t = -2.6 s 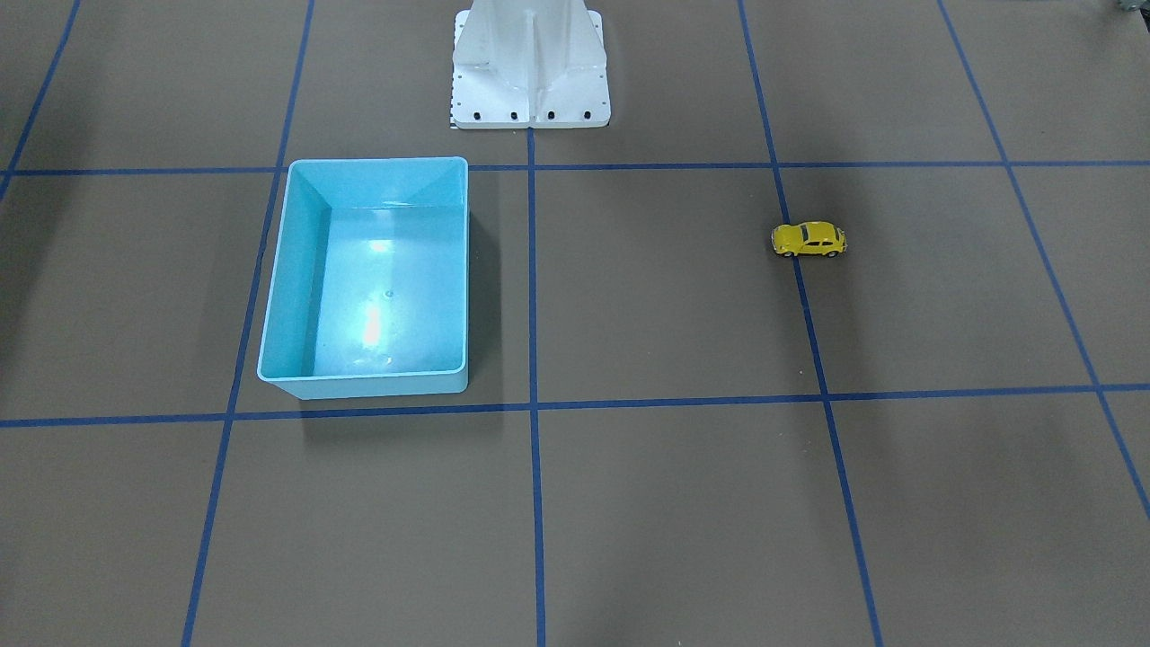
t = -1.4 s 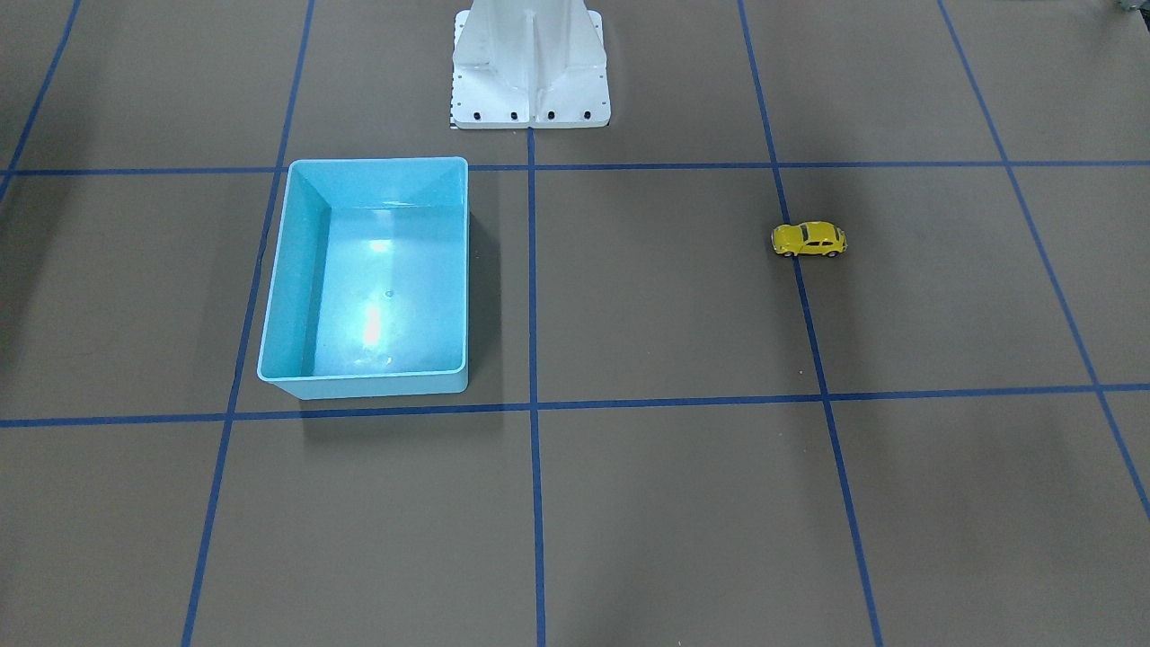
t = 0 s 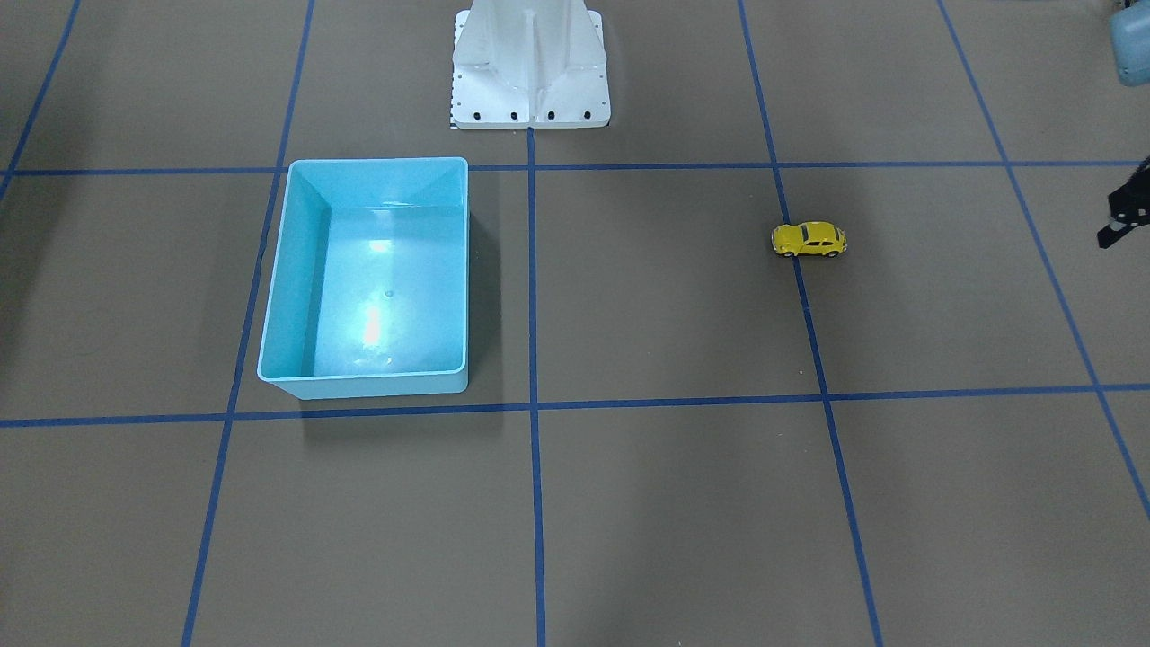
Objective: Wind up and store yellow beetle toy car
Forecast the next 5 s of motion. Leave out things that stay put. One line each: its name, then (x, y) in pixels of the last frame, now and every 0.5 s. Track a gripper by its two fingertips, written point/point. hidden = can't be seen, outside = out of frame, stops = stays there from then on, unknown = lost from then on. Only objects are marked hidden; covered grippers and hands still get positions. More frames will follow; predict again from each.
robot's left gripper: outside/(1102, 245) (956, 257)/(891, 218) (850, 248)/(807, 192) (800, 248)/(777, 190) (772, 235)/(760, 180) (776, 220)/(762, 170) (790, 219)/(775, 170) (793, 228)/(783, 180) (801, 244)/(791, 196) (802, 254)/(792, 206) (799, 263)/(790, 216)

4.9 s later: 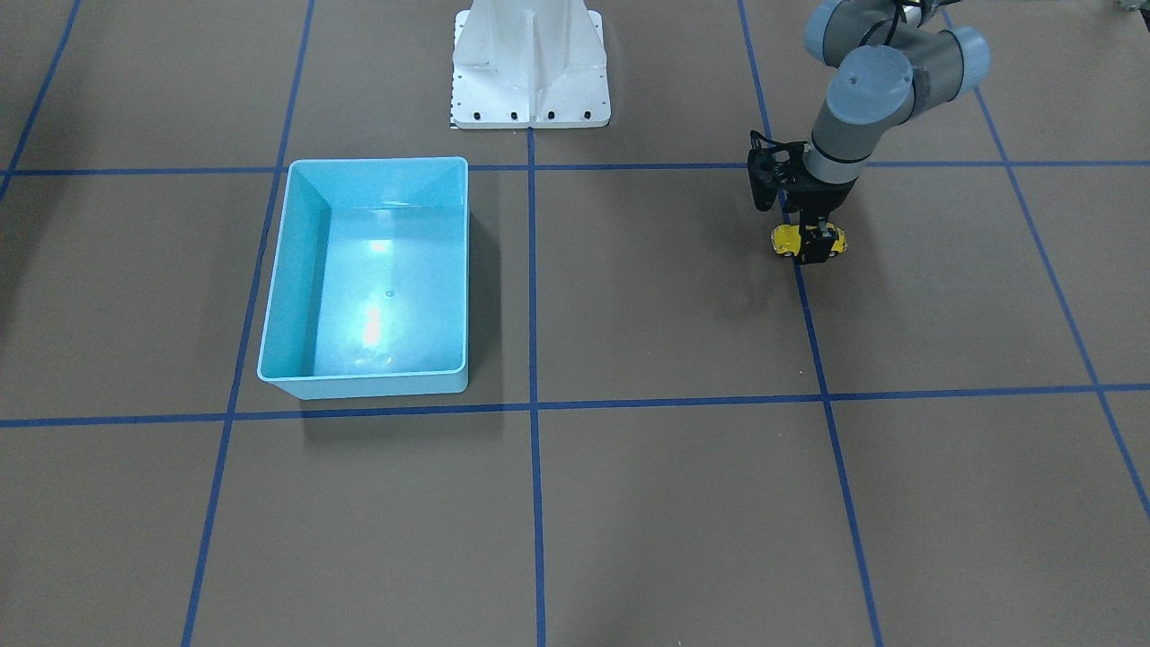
yellow beetle toy car: (809, 239) (809, 238) (810, 238) (810, 237) (815, 237) (825, 243) (821, 247) (815, 250) (813, 252) (821, 252) (842, 252)
robot's left gripper: (800, 261)/(790, 214) (798, 265)/(788, 218) (795, 257)/(787, 217) (794, 251)/(789, 224) (798, 250)/(792, 224) (809, 257)/(803, 231) (802, 264)/(795, 238) (795, 265)/(788, 239) (796, 265)/(789, 239) (802, 266)/(795, 240) (826, 264)/(818, 238)

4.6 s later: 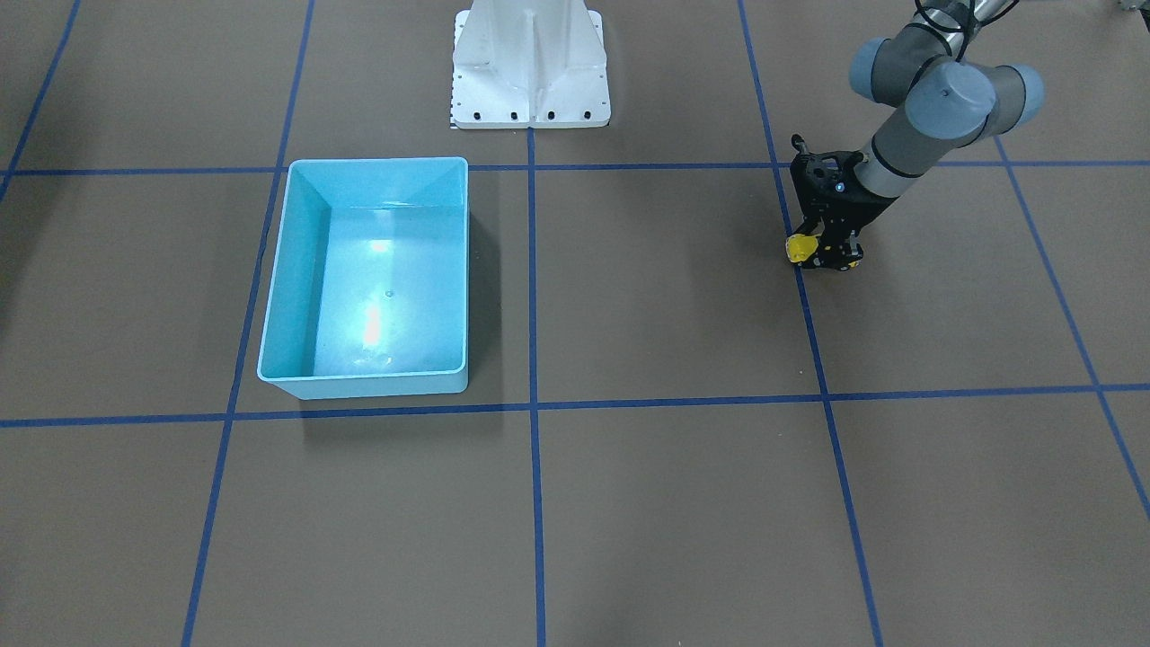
yellow beetle toy car: (823, 252) (849, 252) (876, 253) (873, 253) (791, 252) (708, 250) (626, 250) (545, 251) (514, 252) stops
robot's left gripper: (806, 265)/(799, 239) (834, 264)/(827, 238) (860, 264)/(851, 238) (886, 266)/(877, 240) (903, 265)/(891, 232) (920, 271)/(900, 223) (948, 278)/(921, 229) (1009, 287)/(967, 238) (1089, 308)/(1033, 269) outside/(1101, 275) outside
robot's right gripper: outside outside outside outside outside outside outside outside outside (1, 263)/outside (206, 248)/(132, 293)

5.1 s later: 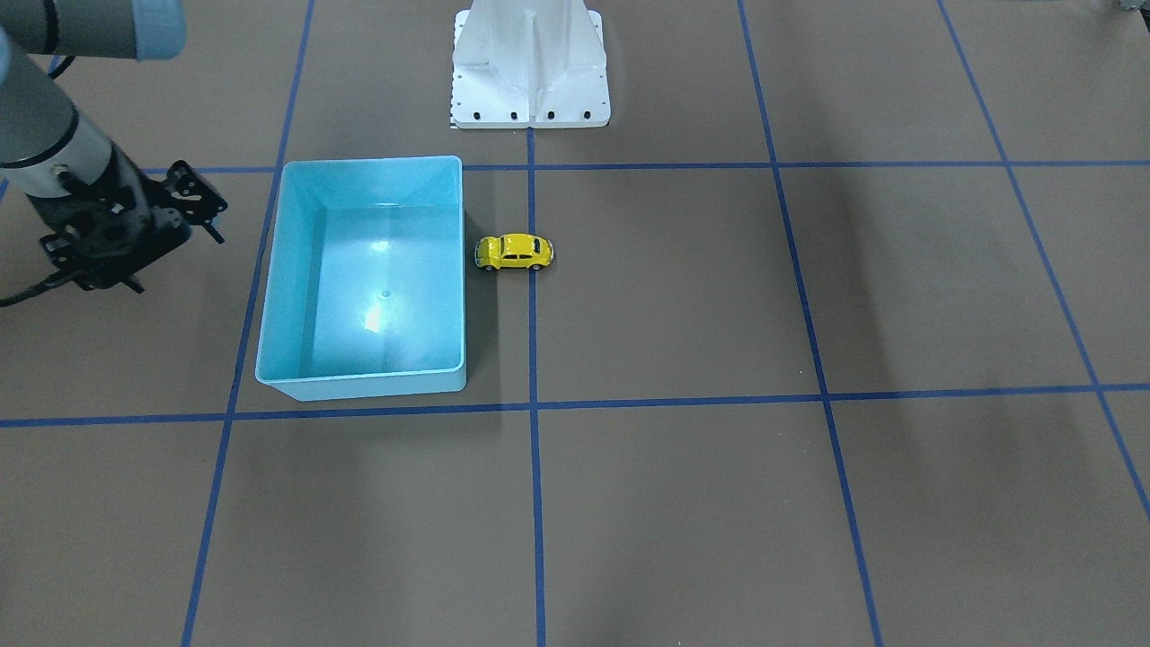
robot's right gripper: (224, 247)/(151, 293) (374, 214)/(323, 266) (493, 186)/(459, 242) (535, 197)/(517, 251) (516, 197)/(517, 249) (514, 208)/(521, 259) (514, 220)/(522, 270) (523, 224)/(528, 274) (525, 230)/(529, 278) (528, 240)/(531, 278) (538, 241)/(540, 265)

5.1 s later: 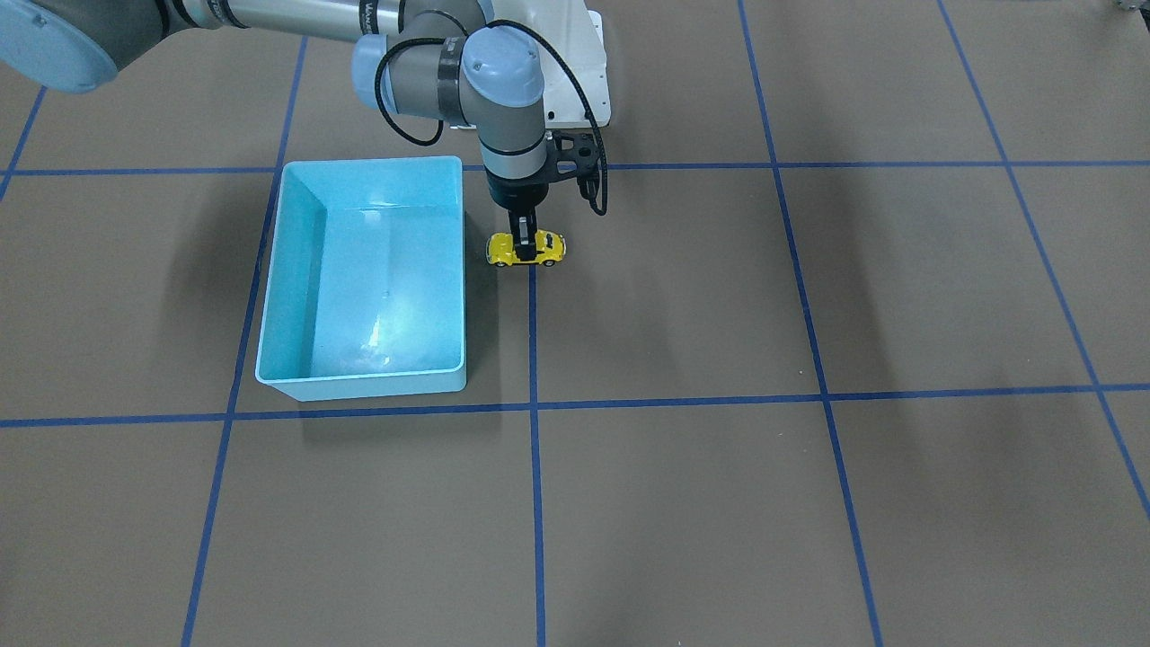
yellow beetle toy car: (526, 248) (465, 226) (404, 212) (358, 273) (375, 271) (387, 270) stops
robot's right gripper: (542, 235)/(543, 260) (526, 170)/(525, 197) (404, 201)/(401, 231) (369, 260)/(368, 289) (394, 263)/(395, 290) (399, 254)/(401, 287) (377, 227)/(377, 286) (232, 208)/(207, 276) (10, 247)/outside outside outside

